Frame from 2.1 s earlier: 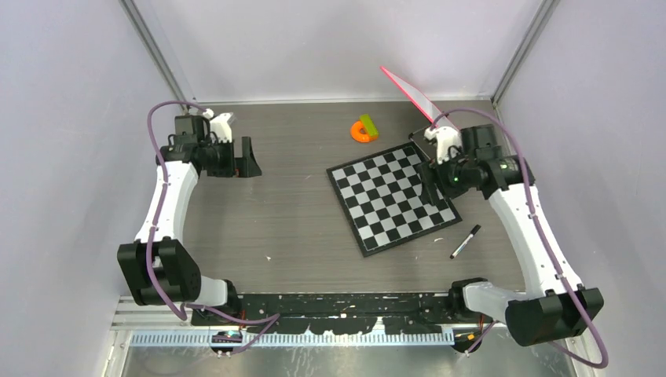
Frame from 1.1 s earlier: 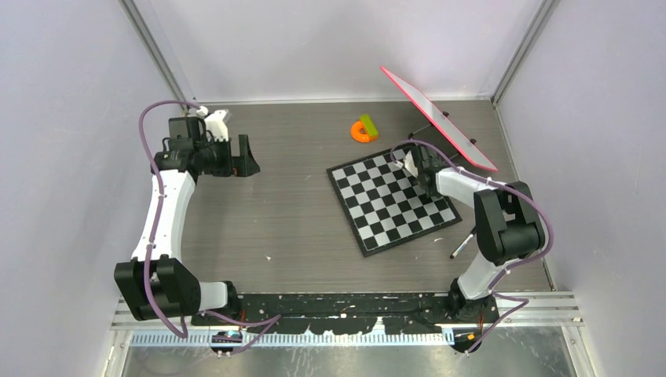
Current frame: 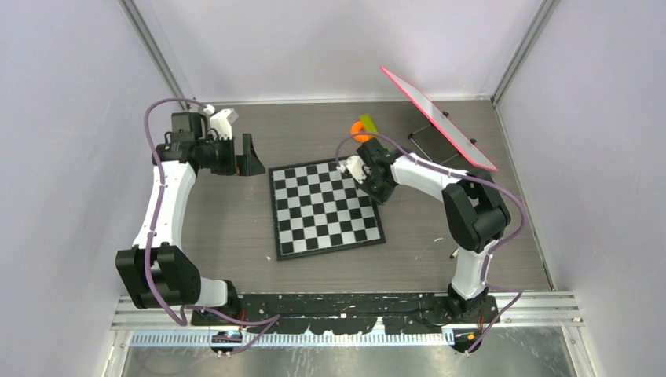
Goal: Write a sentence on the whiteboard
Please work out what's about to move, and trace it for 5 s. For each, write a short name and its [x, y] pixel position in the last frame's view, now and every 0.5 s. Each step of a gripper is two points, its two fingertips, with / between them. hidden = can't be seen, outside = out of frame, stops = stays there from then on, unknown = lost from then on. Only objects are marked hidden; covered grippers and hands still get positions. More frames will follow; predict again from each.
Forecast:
black and white chessboard: [326, 208] [322, 207] [320, 207] [314, 200] [286, 163] [281, 160] stops
red-framed whiteboard: [438, 119] [438, 119] [438, 119] [438, 119] [438, 119] [438, 119] [438, 119] [438, 120] [436, 122] [416, 129] [411, 129]
robot's left gripper: [240, 168]/[265, 169] [304, 214]/[311, 241] [358, 237]/[349, 268] [346, 206]/[344, 236] [291, 176]/[302, 202] [297, 182]/[311, 204] [304, 183]/[320, 204] [303, 180]/[320, 201] stops
robot's right gripper: [380, 201]/[380, 201] [386, 168]/[386, 168] [418, 145]/[421, 144] [432, 143]/[438, 141] [469, 121]/[475, 121] [484, 120]/[494, 122] [475, 130]/[481, 131] [472, 135]/[477, 136] [466, 147]/[469, 148] [443, 174]/[447, 175] [433, 172]/[439, 172]

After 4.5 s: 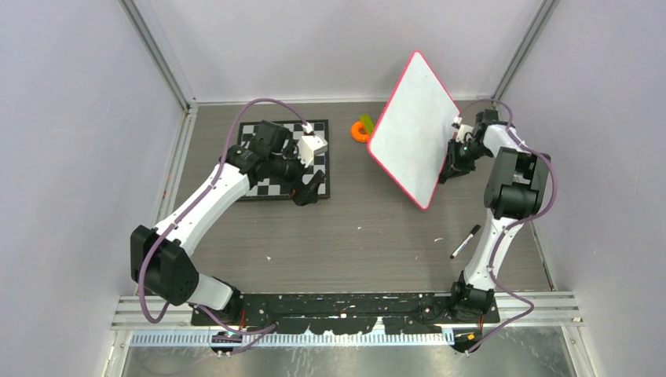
red-framed whiteboard: [414, 129] [411, 129] [408, 129] [405, 129] [403, 129] [403, 129] [403, 129] [399, 130] [386, 141] [385, 147] [386, 148]
robot's right gripper: [441, 176]/[444, 177] [435, 170]/[443, 169] [444, 158]/[455, 155] [442, 160]/[449, 157] [435, 164]/[436, 164] [438, 166]/[448, 159] [439, 155]/[447, 146] [437, 160]/[439, 158] [425, 180]/[428, 178] [420, 195]/[433, 187] [437, 195]/[458, 184]

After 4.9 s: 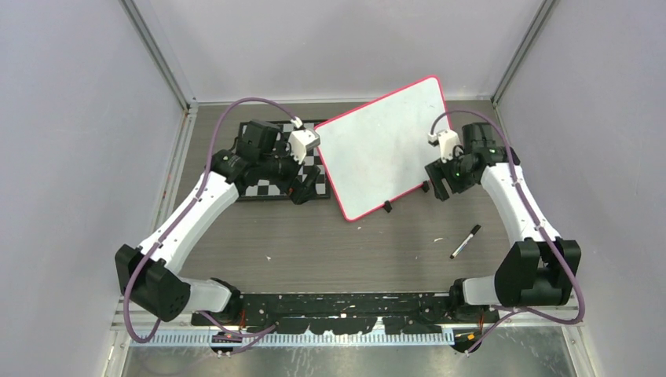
white marker pen: [465, 242] [463, 240] [461, 239] [449, 240] [410, 146] [384, 105] [380, 129] [376, 156] [374, 182] [381, 200] [382, 201]
black marker cap: [476, 229] [476, 233] [476, 237] [465, 243] [412, 167] [375, 127] [367, 148] [359, 171] [353, 194] [360, 208] [360, 208]
robot's left gripper: [298, 174]/[317, 195] [301, 177]/[319, 199] [303, 181]/[319, 203] [303, 176]/[320, 198] [306, 160]/[327, 177] [354, 142]/[368, 149] [372, 133]/[375, 133] [357, 156]/[358, 156] [353, 205]/[353, 207] [359, 217]/[358, 219] [359, 216]/[359, 217]
robot's right gripper: [438, 196]/[459, 185] [460, 252]/[472, 232] [457, 250]/[459, 232] [442, 236]/[442, 236] [410, 141]/[410, 141] [386, 100]/[386, 100] [378, 100]/[378, 100] [386, 126]/[395, 125] [382, 187]/[387, 179] [377, 194]/[379, 190] [379, 203]/[381, 198]

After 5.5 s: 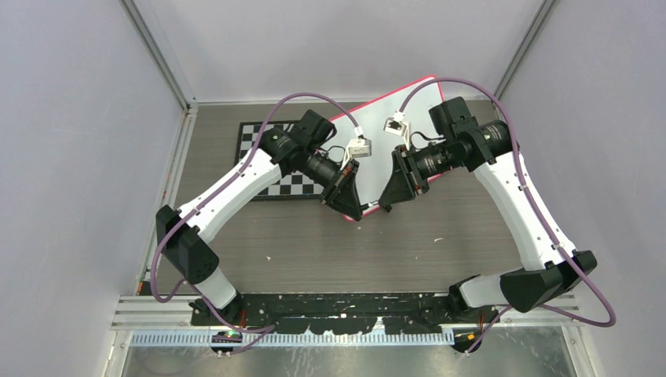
white marker pen: [384, 200] [384, 200] [384, 198] [385, 195] [412, 172] [435, 164] [447, 163] [466, 157] [472, 152] [469, 149] [466, 150]
black marker cap: [362, 207] [362, 206] [360, 206] [357, 205] [321, 212] hidden hidden [279, 230] [279, 230] hidden hidden
robot's left gripper: [361, 214]/[361, 216] [362, 214]/[362, 215] [361, 213]/[361, 214] [357, 211]/[357, 212] [303, 230]/[303, 232] [277, 236]/[277, 238] [274, 225]/[278, 240] [302, 173]/[306, 205] [386, 191]/[374, 214] [395, 203]/[384, 214] [394, 208]/[386, 214]
robot's right gripper: [379, 203]/[381, 199] [379, 203]/[381, 200] [379, 202]/[380, 199] [380, 196]/[380, 195] [409, 170]/[411, 170] [431, 160]/[433, 160] [434, 163]/[436, 163] [459, 155]/[461, 155] [466, 151]/[468, 152] stops

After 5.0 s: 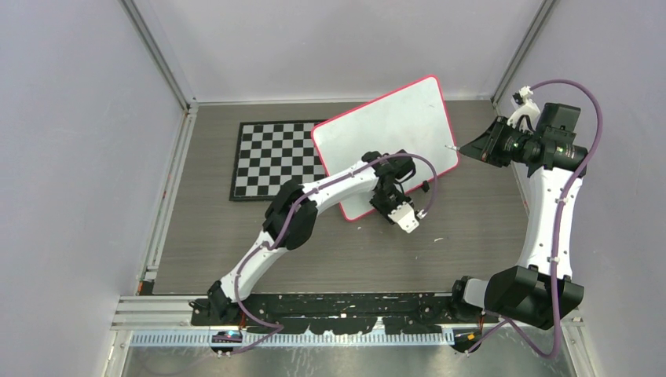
red-framed whiteboard: [386, 148] [386, 148] [388, 158] [391, 165] stops
white marker pen: [466, 150] [466, 150] [465, 150] [465, 150] [462, 147] [464, 126] [437, 125] [423, 129] [417, 135] [410, 143] [403, 154]
robot's left gripper: [394, 208]/[387, 214] [392, 211]/[388, 214] [394, 223]/[390, 225] [395, 231]/[391, 233] [404, 229]/[380, 244] [396, 194]/[382, 229] [290, 145]/[311, 168] [275, 160]/[294, 164] [295, 149]/[311, 155] [320, 150]/[330, 152] [340, 145]/[341, 146]
robot's right gripper: [463, 150]/[465, 151] [463, 150]/[465, 151] [463, 150]/[465, 150] [464, 149]/[465, 150] [462, 147]/[463, 148] [464, 126]/[466, 126] [433, 124]/[435, 124] [419, 129]/[420, 128] [415, 129]/[417, 129] [406, 144]/[407, 143] [402, 152]/[403, 152]

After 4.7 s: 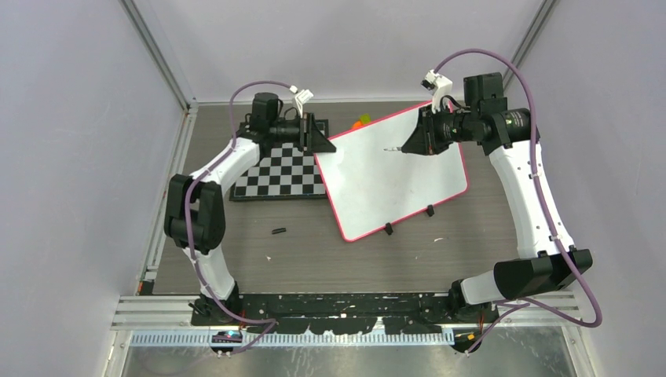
white marker pen: [406, 149] [401, 158] [398, 161] [387, 162] [373, 162] [367, 158] [362, 150] [359, 145] [359, 148] [361, 157] [363, 158]
robot's left gripper: [332, 147]/[335, 148] [343, 146]/[344, 146] [350, 152]/[353, 154] [311, 151]/[320, 153] [318, 154]/[325, 156] [325, 155]/[330, 157] [330, 156]/[333, 157] stops
robot's right gripper: [404, 149]/[406, 148] [399, 157]/[401, 157] [395, 164]/[397, 164] [385, 160]/[387, 159] [368, 161]/[369, 160] [364, 157]/[366, 156] [356, 150]/[358, 150] [352, 145]/[353, 145] [353, 145]/[355, 144] [356, 162]/[357, 162] [355, 157]/[357, 156]

